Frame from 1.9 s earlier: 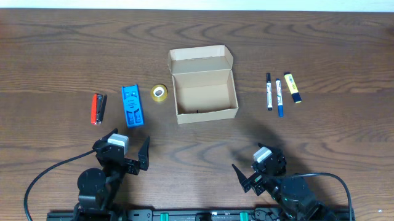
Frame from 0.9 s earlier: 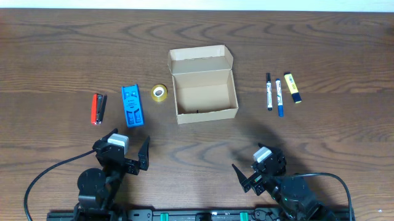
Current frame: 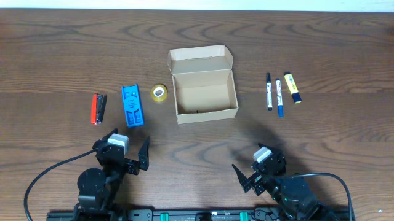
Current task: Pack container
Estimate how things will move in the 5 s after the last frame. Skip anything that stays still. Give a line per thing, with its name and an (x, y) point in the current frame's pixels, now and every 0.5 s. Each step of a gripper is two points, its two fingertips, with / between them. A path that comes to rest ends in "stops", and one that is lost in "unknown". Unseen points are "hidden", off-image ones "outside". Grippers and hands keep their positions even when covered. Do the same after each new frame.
blue plastic eraser block: (132, 106) (132, 106) (132, 106) (132, 106) (132, 106) (132, 106) (132, 106) (132, 106) (132, 106) (128, 90) (157, 68)
robot's left gripper: (118, 130)/(148, 137) (116, 130)/(147, 137) (117, 138)/(146, 143) (96, 121)/(130, 120) (105, 106)/(136, 105) (114, 105)/(143, 104) (120, 106)/(146, 105) (124, 109)/(145, 109) (128, 109)/(141, 109) (122, 97)/(136, 97) (162, 71)/(177, 77)

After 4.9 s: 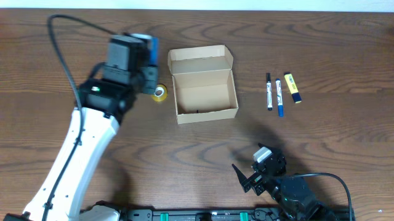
blue plastic eraser block: (147, 63) (201, 91) hidden hidden (202, 102) (199, 106) stops
robot's left gripper: (143, 68)/(160, 71) (199, 91)/(207, 104) (201, 87)/(206, 102) (200, 88)/(202, 103) (198, 94)/(199, 110) (196, 90)/(199, 113) (174, 50)/(188, 80) (82, 59)/(116, 76) (81, 80)/(111, 86) (84, 96)/(113, 101) (88, 102)/(115, 105)

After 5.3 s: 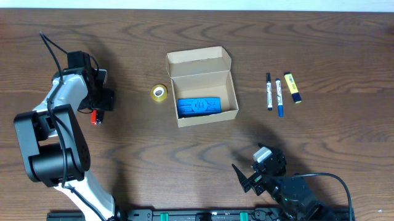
red and black stapler: (98, 109) (99, 109) (121, 83) (143, 57) (158, 32) (165, 25) (177, 44) (189, 68) (194, 85) stops
robot's left gripper: (92, 105)/(111, 106) (97, 106)/(104, 106) (97, 93)/(104, 94) (133, 47)/(138, 51) (161, 37)/(165, 42) (167, 23)/(172, 27) (186, 47)/(189, 53) (201, 71)/(202, 77) (199, 85)/(200, 90) (197, 83)/(198, 88) (195, 81)/(196, 89)

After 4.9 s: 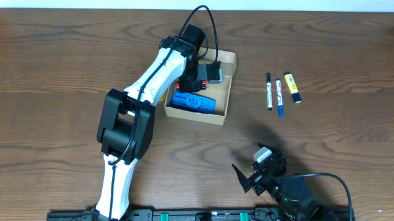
blue plastic eraser block: (194, 103) (196, 96) (195, 90) (195, 84) stops
red and black stapler: (191, 85) (192, 84) (191, 79) (192, 72) stops
cardboard box with lid: (200, 86) (201, 77) (200, 72) (200, 67) stops
robot's left gripper: (196, 82)/(197, 89) (193, 74)/(194, 89) (194, 64)/(196, 87) (195, 43)/(204, 58) (166, 64)/(174, 71) (134, 62)/(142, 65) (139, 56)/(151, 59) (127, 61)/(156, 67) (110, 64)/(137, 68) (120, 75)/(147, 79) (134, 79)/(158, 87)

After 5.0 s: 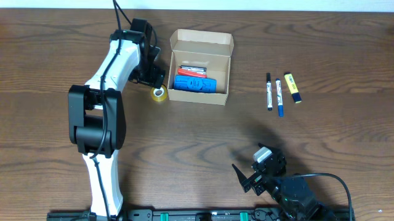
yellow tape roll: (159, 93) (158, 94) (153, 94) (151, 83) (184, 59) (203, 54) (212, 61) (222, 69) (218, 67) (219, 65) (218, 70)
robot's left gripper: (134, 79)/(158, 87) (135, 87)/(157, 94) (143, 94)/(150, 95) (143, 78)/(144, 79) (164, 42)/(165, 43) (213, 58)/(214, 59) (216, 65)/(217, 66) (216, 65)/(217, 66) (212, 64)/(213, 65) (213, 62)/(214, 63) (204, 59)/(222, 67)

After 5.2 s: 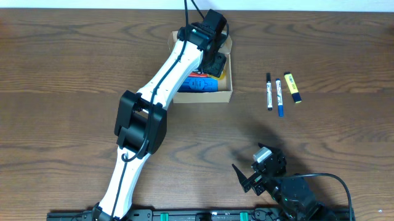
blue plastic eraser block: (196, 85) (196, 85) (196, 85) (196, 85) (195, 85) (190, 93) (190, 98) (191, 100) stops
red and black stapler: (192, 72) (192, 72) (192, 72) (192, 72) (191, 72) (187, 79) (187, 84) (187, 87) stops
yellow tape roll: (217, 72) (217, 72) (217, 72) (217, 73) (217, 74) (213, 82) (212, 86) stops
cardboard box with lid: (201, 67) (201, 67) (201, 67) (201, 67) (199, 68) (195, 74) (195, 79) (195, 82) stops
robot's left gripper: (203, 64)/(219, 71) (169, 63)/(190, 65) (164, 67)/(182, 67) (163, 74)/(177, 74) (169, 79)/(171, 80) (165, 88)/(165, 88) (165, 96)/(166, 96) (164, 99)/(170, 99) (141, 78)/(162, 77) (113, 89)/(140, 86) (105, 89)/(142, 84)

